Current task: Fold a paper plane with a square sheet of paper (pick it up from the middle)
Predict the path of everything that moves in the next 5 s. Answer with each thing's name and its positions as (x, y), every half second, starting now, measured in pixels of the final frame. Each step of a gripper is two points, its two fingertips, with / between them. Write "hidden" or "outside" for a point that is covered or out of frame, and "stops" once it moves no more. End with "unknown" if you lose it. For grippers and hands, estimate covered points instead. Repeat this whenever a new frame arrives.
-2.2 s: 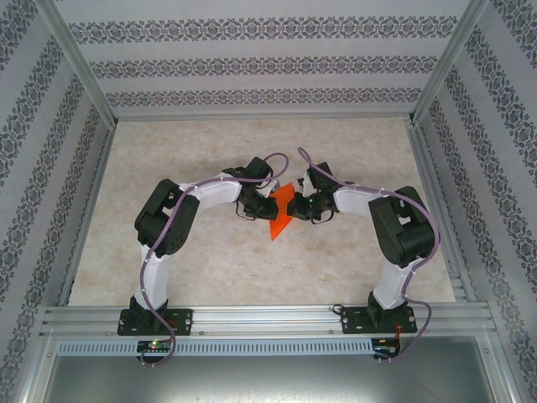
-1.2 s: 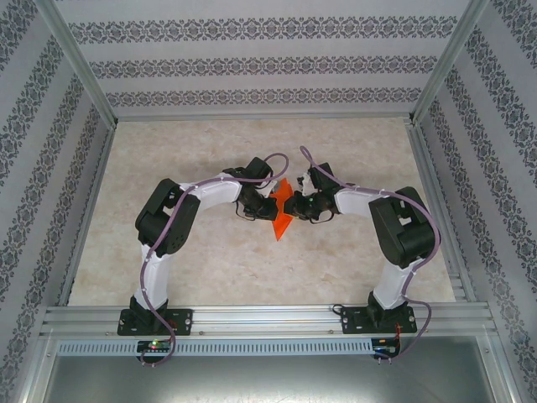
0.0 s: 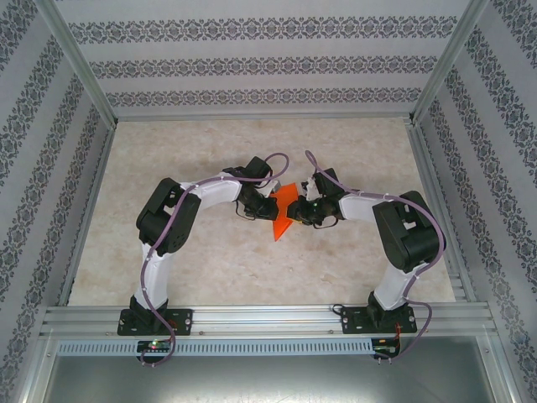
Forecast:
robot's right gripper: (286, 216)/(290, 218) (283, 216)/(285, 217) (285, 221)/(286, 222) (285, 220)/(286, 221) (282, 223)/(285, 224) (285, 227)/(285, 227) (282, 225)/(284, 225) (283, 218)/(286, 219) (285, 217)/(286, 218) (282, 217)/(283, 217) (280, 216)/(281, 216)

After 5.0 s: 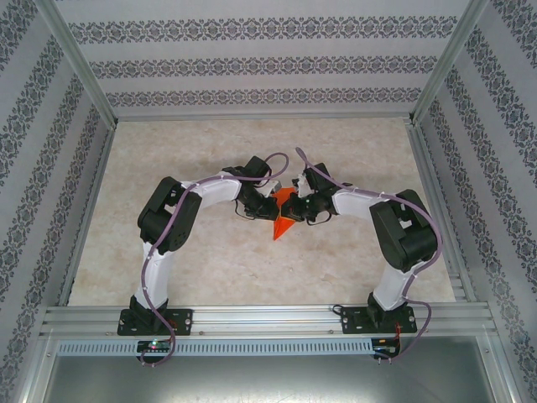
robot's right gripper: (280, 216)/(281, 216) (282, 218)/(282, 218) (287, 222)/(287, 222) (283, 221)/(287, 222) (287, 226)/(289, 227) (292, 228)/(292, 228) (291, 228)/(292, 228) (291, 228)/(291, 228) (285, 224)/(286, 225) (282, 221)/(282, 221) (282, 219)/(282, 219)

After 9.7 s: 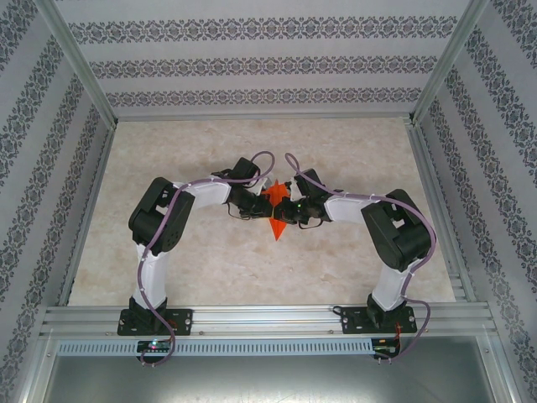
robot's left gripper: (271, 217)/(272, 217) (271, 216)/(271, 216) (271, 215)/(271, 214) (266, 208)/(274, 206) (268, 206)/(276, 204) (269, 207)/(273, 206) (270, 207)/(271, 207) (269, 207)/(269, 207) stops
robot's right gripper: (274, 217)/(274, 217) (274, 218)/(274, 218) (273, 218)/(274, 218) (273, 217)/(274, 218) (273, 216)/(274, 217) (272, 215)/(274, 216) (274, 215)/(276, 216) (274, 228)/(279, 228) stops

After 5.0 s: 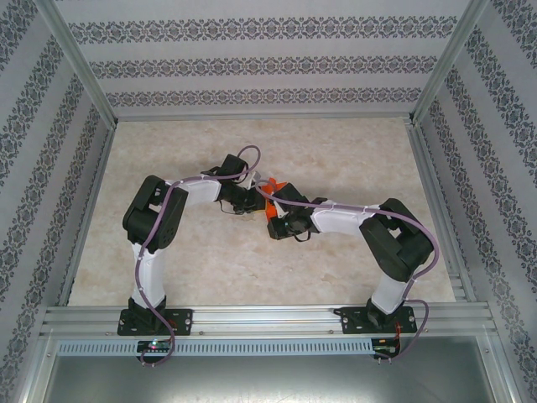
robot's right gripper: (273, 232)/(278, 231) (271, 232)/(278, 231) (272, 227)/(279, 226) (269, 224)/(273, 224) (269, 225)/(272, 225) (265, 217)/(267, 217) (264, 221)/(267, 221) (264, 222)/(267, 222) (265, 217)/(269, 217) (265, 227)/(268, 227) (263, 227)/(266, 228)

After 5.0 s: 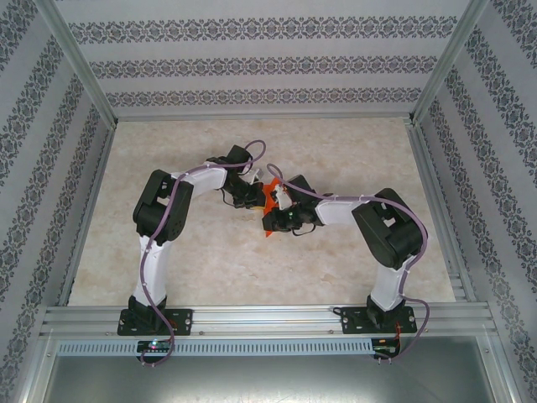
robot's left gripper: (264, 207)/(264, 207) (264, 207)/(264, 207) (264, 207)/(265, 207) (264, 197)/(268, 196) (256, 185)/(263, 185) (266, 197)/(268, 197) (267, 202)/(269, 202) (271, 202)/(273, 202) stops
robot's right gripper: (263, 227)/(266, 228) (263, 228)/(266, 228) (263, 229)/(266, 229) (263, 228)/(266, 228) (263, 228)/(266, 228) (265, 229)/(267, 229) (265, 229)/(267, 229) (265, 229)/(267, 229) (267, 226)/(271, 226) (278, 211)/(281, 212) (277, 203)/(278, 204)

